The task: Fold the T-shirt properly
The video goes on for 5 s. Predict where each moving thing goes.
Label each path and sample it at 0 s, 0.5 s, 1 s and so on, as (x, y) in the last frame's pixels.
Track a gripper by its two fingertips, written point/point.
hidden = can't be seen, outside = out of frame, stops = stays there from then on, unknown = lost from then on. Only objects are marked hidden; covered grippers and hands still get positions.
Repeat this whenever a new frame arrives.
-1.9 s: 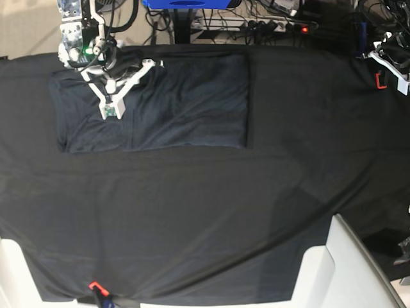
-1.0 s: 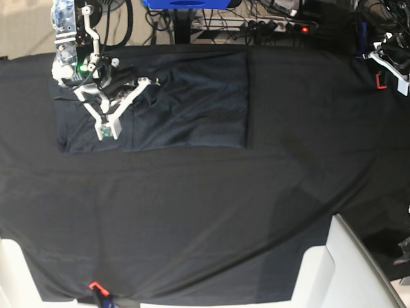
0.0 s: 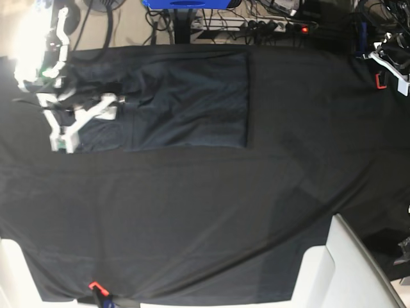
dark navy T-shirt: (152, 103) (152, 103) (152, 103) (152, 103) (156, 103) (158, 103) (160, 102) (162, 102) (169, 102) (186, 102) (199, 101)
robot's left gripper: (373, 72)/(373, 72) (373, 69)/(373, 69) (371, 68)/(371, 68) (370, 65)/(370, 65) (359, 64)/(359, 64) stops
robot's right gripper: (108, 120)/(76, 115) (31, 108)/(10, 101) (49, 123)/(30, 114) (61, 126)/(46, 116) (84, 120)/(72, 109) (101, 115)/(85, 109) (102, 105)/(92, 103) (103, 104)/(103, 104) (109, 111)/(108, 111) (144, 119)/(143, 119) (177, 110)/(176, 110)

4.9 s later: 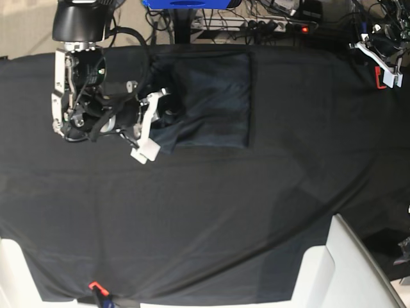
dark navy T-shirt: (198, 101) (204, 100) (206, 100) (208, 99) stops
robot's left gripper: (359, 64)/(359, 64) (360, 67)/(360, 67) (350, 66)/(350, 66) (351, 66)/(351, 66) (351, 69)/(351, 69) stops
robot's right gripper: (179, 109)/(178, 110) (198, 104)/(197, 104) (210, 110)/(209, 110) (220, 104)/(219, 105) (230, 100)/(229, 101) (238, 98)/(227, 106) (252, 94)/(235, 109) (242, 120)/(222, 131) (195, 129)/(192, 130) (214, 101)/(211, 103) (237, 87)/(235, 89)

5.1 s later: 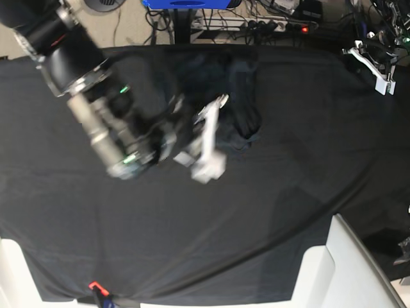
robot's left gripper: (351, 71)/(351, 71) (342, 74)/(342, 74) (344, 72)/(344, 72) (343, 78)/(343, 78) (343, 81)/(343, 81) (343, 81)/(343, 81) (343, 81)/(343, 81) (343, 81)/(343, 81) (343, 81)/(343, 81) (342, 80)/(342, 80) (339, 79)/(339, 79)
robot's right gripper: (228, 110)/(225, 111) (220, 143)/(217, 144) (192, 136)/(189, 136) (160, 124)/(157, 124) (192, 128)/(190, 128) (176, 114)/(173, 114) (174, 106)/(171, 106) (176, 137)/(173, 136) (168, 145)/(165, 144) (149, 142)/(147, 141) (145, 121)/(143, 120)

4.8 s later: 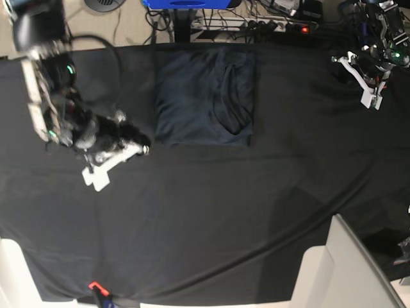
robot's left gripper: (342, 80)/(342, 80) (331, 81)/(331, 81) (343, 80)/(343, 80) (333, 74)/(333, 74) (333, 74)/(333, 74) (334, 74)/(333, 74) (319, 82)/(319, 82) (291, 108)/(274, 102) (296, 96)/(276, 92) (320, 84)/(306, 80) (325, 84)/(311, 80)
robot's right gripper: (141, 154)/(138, 153) (150, 84)/(147, 83) (212, 91)/(209, 92) (223, 86)/(220, 87) (232, 85)/(230, 86) (239, 95)/(236, 96) (206, 112)/(203, 113) (155, 112)/(153, 112) (176, 108)/(173, 108) (195, 114)/(192, 114) (166, 111)/(163, 110)

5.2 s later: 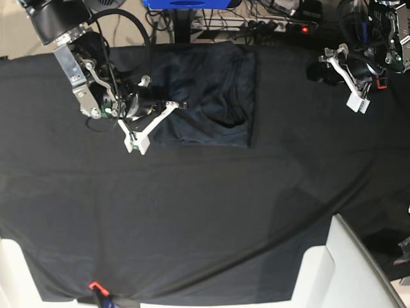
dark navy T-shirt: (203, 96) (203, 96) (203, 96) (203, 96) (202, 95) (201, 95) (202, 96) (204, 105) (195, 118) (187, 123) (185, 122)
robot's left gripper: (325, 83)/(311, 80) (315, 86)/(301, 83) (272, 107)/(253, 106) (246, 106)/(225, 105) (229, 103)/(222, 103) (220, 104)/(218, 103) (216, 111)/(214, 109) (218, 125)/(218, 122) (203, 143)/(203, 139) (171, 146)/(172, 142) (171, 144)/(172, 140)
robot's right gripper: (165, 111)/(162, 110) (169, 123)/(166, 123) (148, 120)/(145, 119) (147, 117)/(144, 116) (140, 113)/(137, 112) (110, 115)/(107, 114) (107, 116)/(104, 115) (90, 114)/(88, 112) (87, 117)/(85, 116) (73, 114)/(71, 112) (68, 114)/(66, 112)

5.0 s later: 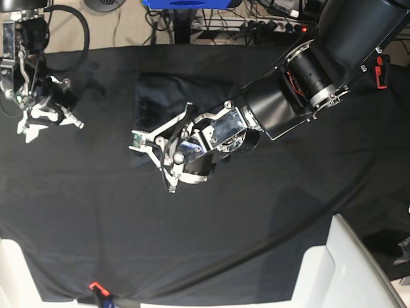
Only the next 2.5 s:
robot's left gripper: (171, 144)/(172, 140) (174, 173)/(180, 139) (183, 234)/(182, 188) (299, 157)/(299, 157) (263, 49)/(263, 49) outside
robot's right gripper: (68, 114)/(66, 112) (69, 110)/(67, 109) (70, 109)/(68, 107) (86, 119)/(84, 118) (84, 81)/(80, 82) (82, 8)/(79, 9)

